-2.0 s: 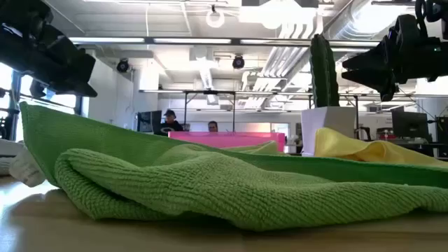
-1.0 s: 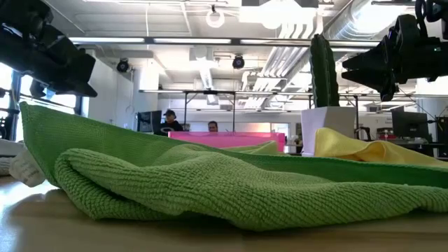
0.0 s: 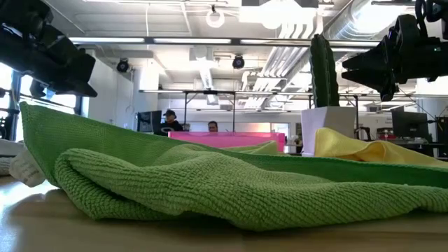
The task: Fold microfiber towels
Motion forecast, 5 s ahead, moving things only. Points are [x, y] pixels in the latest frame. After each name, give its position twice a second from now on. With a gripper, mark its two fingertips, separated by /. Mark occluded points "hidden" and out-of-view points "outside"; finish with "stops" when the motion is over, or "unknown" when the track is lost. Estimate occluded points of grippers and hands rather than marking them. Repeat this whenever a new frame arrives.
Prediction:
robot's left gripper: [95, 94]/[95, 94] [95, 94]/[95, 94] [95, 94]/[95, 94] [95, 94]/[95, 94] [97, 87]/[97, 87] [102, 76]/[102, 76] [118, 38]/[118, 37] [128, 10]/[128, 10] [164, 13]/[164, 13] [191, 28]/[191, 28] [201, 61]/[201, 61]
robot's right gripper: [341, 66]/[341, 76] [341, 67]/[341, 76] [341, 66]/[341, 76] [341, 67]/[341, 76] [341, 67]/[341, 76] [341, 67]/[341, 76] [341, 66]/[341, 76] [343, 44]/[342, 54] [339, 26]/[338, 36] [307, 34]/[309, 42] [277, 56]/[278, 66]

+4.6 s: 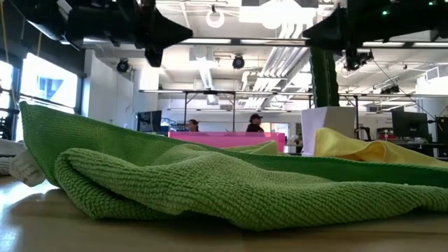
green microfiber towel: [214, 176] [214, 176] [214, 176] [214, 176] [214, 176] [214, 176] [214, 176] [211, 178] [207, 180] [153, 173] [86, 163]
pale lime microfiber towel: [239, 153] [239, 153] [239, 153] [239, 153] hidden hidden hidden hidden [99, 150] stops
robot's left gripper: [193, 33]/[193, 33] [204, 66]/[204, 66] [229, 117]/[229, 117] [208, 181]/[208, 181] [141, 175]/[141, 175] [54, 158]/[54, 158] [93, 126]/[93, 126] [155, 81]/[155, 81] [122, 196]/[122, 196] outside outside
robot's right gripper: [300, 37]/[302, 44] [275, 66]/[277, 77] [275, 87]/[277, 101] [256, 94]/[258, 100] [262, 110]/[266, 112] [265, 113]/[268, 114] [256, 103]/[259, 109] [290, 110]/[292, 121] [396, 143]/[394, 147] [395, 144]/[393, 147] [359, 143]/[359, 142]

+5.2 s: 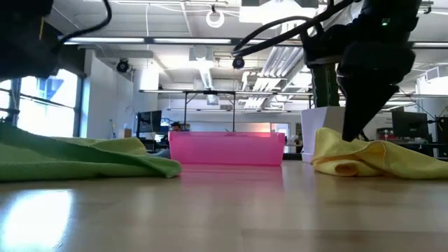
green microfiber towel: [59, 160] [62, 160] [62, 160] [42, 158] [26, 155] [26, 152] stops
yellow microfiber towel: [372, 157] [372, 157] [372, 157] [372, 157] [372, 157] [372, 157] [373, 158] [365, 153] [342, 137] [320, 124] [304, 124]
robot's left gripper: outside [107, 76]/[107, 76] [136, 148]/[136, 148] [77, 171]/[76, 171] outside [2, 127]/[2, 127] [33, 103]/[33, 103] [55, 103]/[55, 103] [114, 98]/[114, 98] [206, 21]/[206, 21] outside
robot's right gripper: [343, 141]/[344, 139] [305, 131]/[310, 132] [302, 124]/[306, 127] [305, 123]/[309, 126] [324, 133]/[328, 134] [354, 141]/[358, 138] [363, 143]/[368, 140] [388, 167]/[390, 161] [351, 121]/[351, 121] [312, 66]/[312, 66] [294, 55]/[294, 55]

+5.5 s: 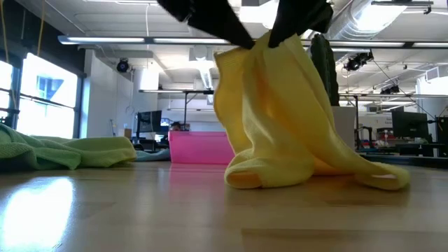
yellow microfiber towel: [287, 125] [285, 123] [282, 120] [276, 124] [270, 139] [261, 142] [256, 143] [252, 143] [245, 143] [237, 141] [237, 126]
robot's left gripper: [249, 43]/[251, 44] [229, 69]/[230, 70] [229, 69]/[229, 69] [213, 57]/[213, 57] [152, 103]/[152, 103] [125, 112]/[125, 112] [118, 110]/[118, 110] [114, 110]/[114, 110] [114, 110]/[114, 110] [102, 109]/[102, 109] [94, 85]/[94, 85]
robot's right gripper: [273, 49]/[273, 49] [270, 50]/[270, 50] [267, 48]/[268, 51] [259, 66]/[264, 70] [297, 116]/[298, 113] [349, 109]/[342, 108] [386, 174]/[374, 159] [413, 193]/[400, 180] [380, 189]/[364, 165] [373, 186]/[367, 178] [377, 148]/[377, 148]

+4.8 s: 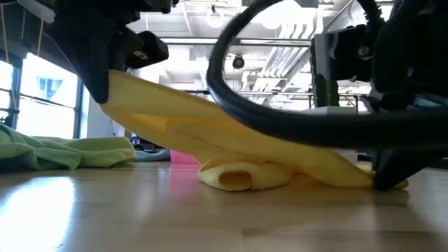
yellow microfiber towel: [234, 139] [242, 107] [222, 96] [223, 85] [234, 89] [233, 98] [234, 102] [247, 90] [255, 83] [246, 82] [245, 82]
robot's left gripper: [102, 97]/[102, 97] [114, 45]/[114, 45] outside [162, 7]/[162, 7] [172, 17]/[172, 17] [142, 25]/[142, 25] [126, 19]/[126, 19] outside outside outside outside
robot's right gripper: [385, 184]/[384, 183] [342, 86]/[342, 86] [295, 62]/[295, 62] [285, 18]/[285, 18] [285, 20]/[285, 20] [308, 42]/[308, 43] [332, 62]/[332, 62] [315, 23]/[315, 23] [313, 6]/[313, 6] [300, 17]/[300, 17] [303, 17]/[303, 17]

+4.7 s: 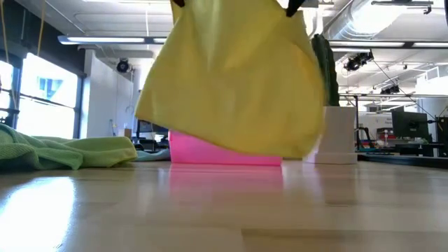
yellow microfiber towel: [234, 77] [252, 85] [252, 106] [252, 127] [244, 143] [222, 149] [217, 150] [217, 150] [218, 146] [222, 134] [229, 124]
robot's left gripper: [182, 6]/[182, 6] outside [134, 45]/[134, 45] [116, 49]/[116, 49] stops
robot's right gripper: [288, 18]/[288, 18] [317, 13]/[317, 13] [332, 58]/[332, 59] [351, 83]/[348, 84] [378, 67]/[371, 71] outside outside outside [422, 190]/[417, 171] [432, 196]/[426, 175] outside

